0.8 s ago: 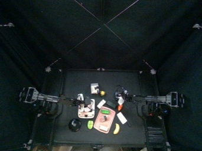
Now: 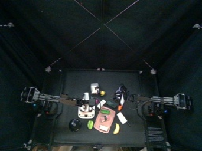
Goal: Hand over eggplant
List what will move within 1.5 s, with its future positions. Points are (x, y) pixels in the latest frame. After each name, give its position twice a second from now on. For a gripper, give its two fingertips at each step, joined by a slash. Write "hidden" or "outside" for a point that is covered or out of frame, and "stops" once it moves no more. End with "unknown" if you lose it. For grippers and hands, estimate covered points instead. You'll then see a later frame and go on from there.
purple toy eggplant: (96, 101) (103, 99) (109, 97) (111, 96)
left gripper: (96, 103)/(97, 99) (103, 101)/(104, 97) (108, 99)/(109, 95) (110, 98)/(111, 94)

